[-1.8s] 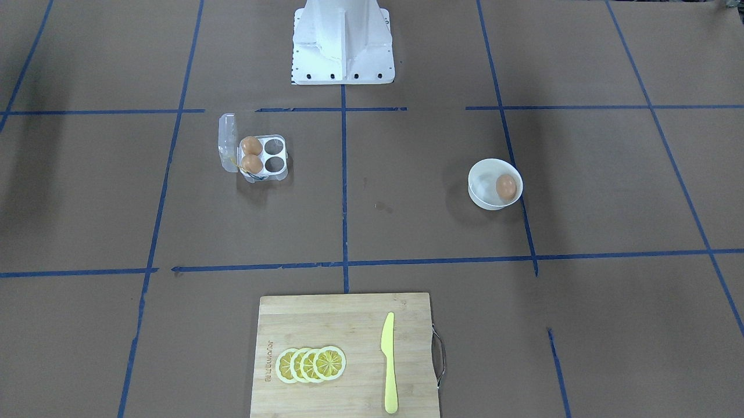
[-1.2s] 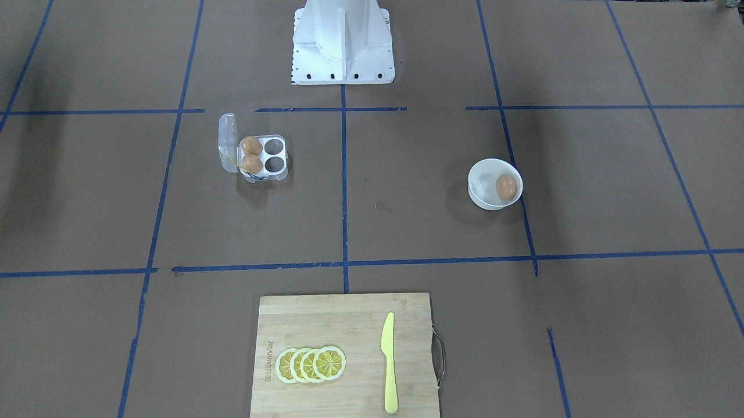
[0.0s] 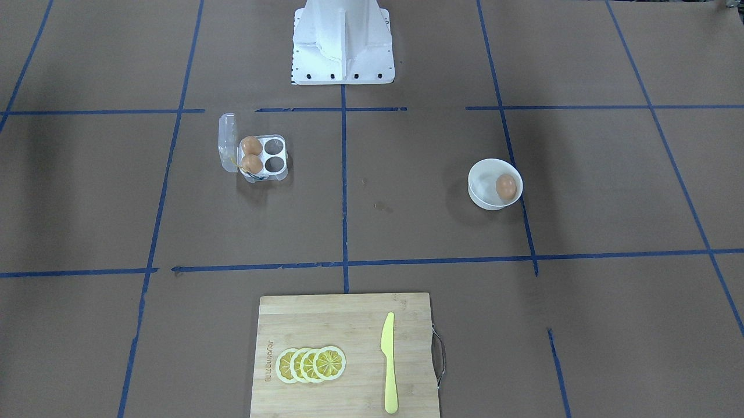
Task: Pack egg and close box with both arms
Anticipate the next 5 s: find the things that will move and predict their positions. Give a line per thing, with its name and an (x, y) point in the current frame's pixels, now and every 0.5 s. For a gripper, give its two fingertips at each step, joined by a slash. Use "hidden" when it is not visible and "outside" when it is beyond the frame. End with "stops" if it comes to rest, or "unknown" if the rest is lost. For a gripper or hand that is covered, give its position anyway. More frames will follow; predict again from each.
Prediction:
robot's left gripper: outside outside/(716, 173) (657, 192)/(613, 174) (576, 180)/(537, 173) (528, 189)/(495, 188) (518, 188)/(486, 188) (512, 184)/(480, 183) (513, 184)/(481, 183) (513, 185)/(481, 184) (511, 186)/(480, 186) (506, 187)/(481, 186)

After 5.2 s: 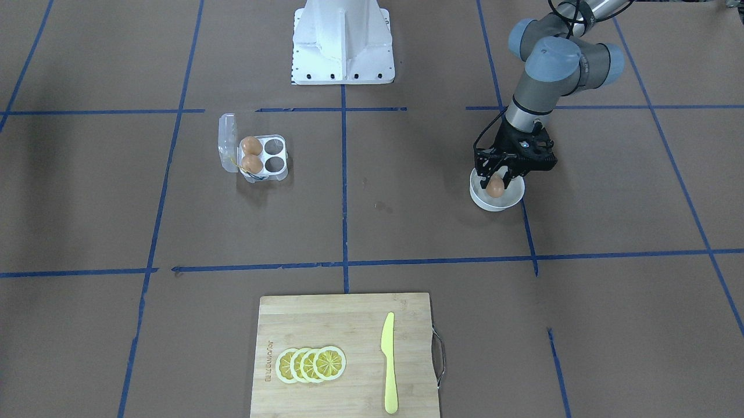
brown egg: (495, 186) (472, 186) (449, 186) (411, 179) (359, 165) (320, 155) (291, 147) (271, 141) (268, 137) (269, 139) (271, 142)
robot's left gripper: (502, 187)/(483, 187) (498, 184)/(479, 182) (478, 190)/(457, 183) (422, 193)/(403, 179) (368, 177)/(350, 161) (320, 157)/(307, 141) (284, 150)/(276, 135) (274, 151)/(267, 137) (270, 144)/(263, 130) stops

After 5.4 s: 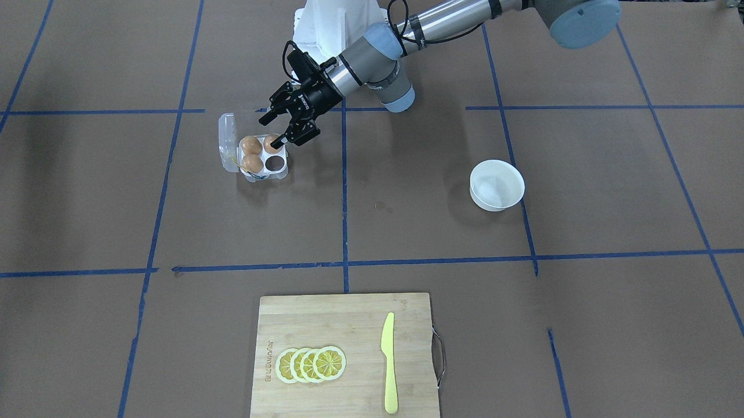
robot's left gripper: (272, 145)/(261, 124) (272, 144)/(259, 117) (276, 134)/(258, 100) (325, 160)/(301, 128) (465, 209)/(425, 181) (690, 233)/(629, 210) outside outside outside outside outside
robot's right gripper: outside outside outside outside outside outside outside outside (10, 162)/outside (126, 157)/(81, 164) (205, 151)/(164, 157)

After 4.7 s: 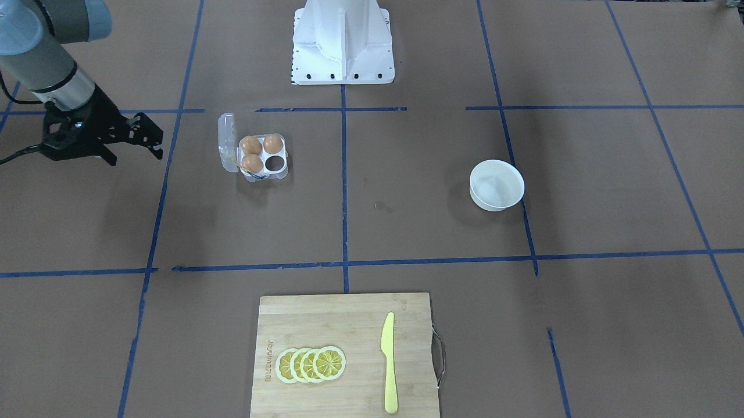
robot's right gripper: (162, 155)/(119, 161) (229, 150)/(189, 157) (248, 147)/(209, 154) (215, 161)/(173, 166) (71, 176)/(18, 186) outside outside stops

